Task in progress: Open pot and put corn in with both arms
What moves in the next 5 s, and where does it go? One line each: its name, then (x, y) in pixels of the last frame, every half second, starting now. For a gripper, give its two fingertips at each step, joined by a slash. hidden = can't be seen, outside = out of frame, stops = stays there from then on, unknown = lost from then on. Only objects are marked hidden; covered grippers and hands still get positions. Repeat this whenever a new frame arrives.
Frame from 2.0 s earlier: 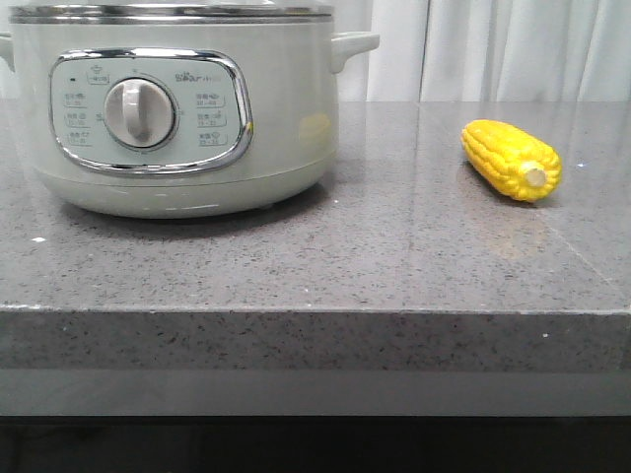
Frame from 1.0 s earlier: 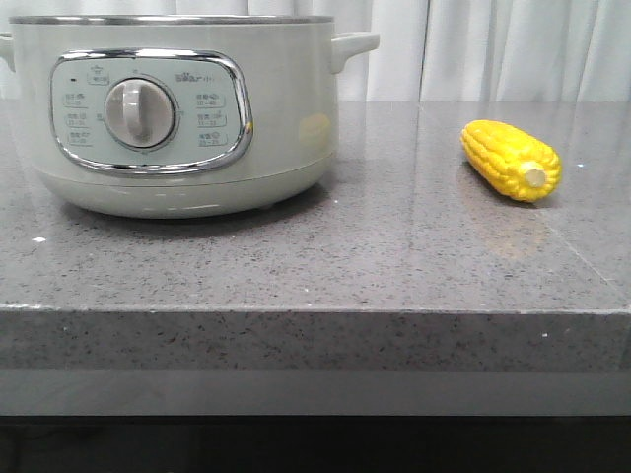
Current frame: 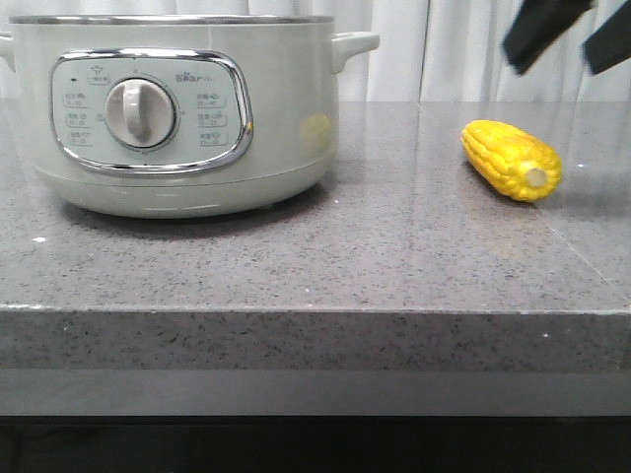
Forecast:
yellow corn cob: (512, 160) (511, 158) (494, 79) (475, 1) (263, 3) (235, 16) hidden hidden hidden hidden hidden
robot's right gripper: (546, 54)/(606, 65) (474, 129)/(524, 139) (480, 137)/(516, 145) outside outside (205, 12)/(253, 22) outside outside outside outside outside

